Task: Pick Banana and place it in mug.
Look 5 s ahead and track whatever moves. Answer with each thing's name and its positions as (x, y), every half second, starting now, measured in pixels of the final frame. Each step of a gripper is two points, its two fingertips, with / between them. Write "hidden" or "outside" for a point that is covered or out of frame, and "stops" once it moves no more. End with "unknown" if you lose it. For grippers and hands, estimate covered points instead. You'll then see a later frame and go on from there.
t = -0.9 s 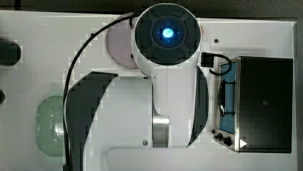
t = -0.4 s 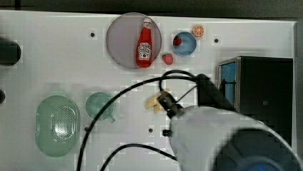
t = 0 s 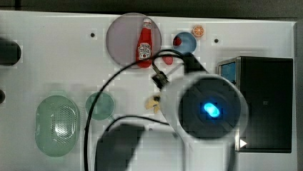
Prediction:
peeled yellow toy banana: (157, 102) (157, 102) (157, 102) (157, 102) hidden (155, 95) (143, 88) (118, 98) (96, 110) (102, 107) hidden
gripper: (181, 109)/(161, 85) (167, 114)/(151, 99) (168, 109)/(152, 98) (163, 109)/(153, 102) (162, 104)/(155, 99) (163, 107)/(154, 102) (151, 99)/(140, 92) (100, 119)/(91, 113) (92, 119)/(84, 113) (105, 121)/(96, 111) (105, 116)/(90, 100)

